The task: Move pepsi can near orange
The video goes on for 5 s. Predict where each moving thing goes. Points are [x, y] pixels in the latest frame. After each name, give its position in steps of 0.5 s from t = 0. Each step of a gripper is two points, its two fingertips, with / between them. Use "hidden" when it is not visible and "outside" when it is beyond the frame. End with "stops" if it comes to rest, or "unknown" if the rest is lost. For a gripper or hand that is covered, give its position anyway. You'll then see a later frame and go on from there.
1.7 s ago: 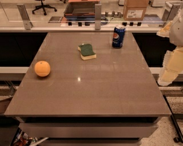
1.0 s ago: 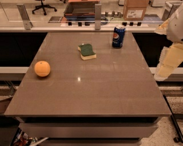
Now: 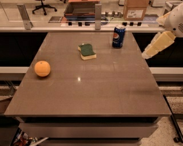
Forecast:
cream robot gripper: [144, 56]/[157, 20] [137, 52]/[151, 24] [130, 48]/[145, 27] [125, 46]/[139, 28] [121, 44]/[134, 28] [118, 42]/[129, 28] [114, 40]/[125, 28] [111, 39]/[121, 27] [110, 37]/[118, 26] [110, 36]/[117, 27] [111, 35]/[115, 29]

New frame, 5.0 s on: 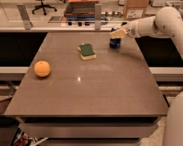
blue pepsi can: [116, 37] [115, 36] [114, 35] [111, 34] [105, 34] [100, 34] [93, 38] [85, 44] [79, 48] [75, 53] [74, 57]
cream robot gripper: [111, 35]/[115, 29] [109, 34]/[114, 28] [108, 33]/[113, 27] [105, 32]/[110, 26] [99, 33]/[105, 25] [93, 33]/[99, 24] [86, 38]/[92, 28] [79, 44]/[85, 33] [73, 49]/[79, 37] [68, 53]/[74, 41] [66, 59]/[72, 45]

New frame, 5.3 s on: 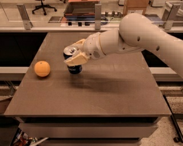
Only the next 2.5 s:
blue pepsi can: [73, 60] [69, 63] [67, 65] stops
cream robot gripper: [65, 62]/[71, 49] [62, 65]/[68, 51] [59, 67]/[65, 54] [59, 68]/[65, 54] [58, 68]/[64, 53] [58, 72]/[63, 50]

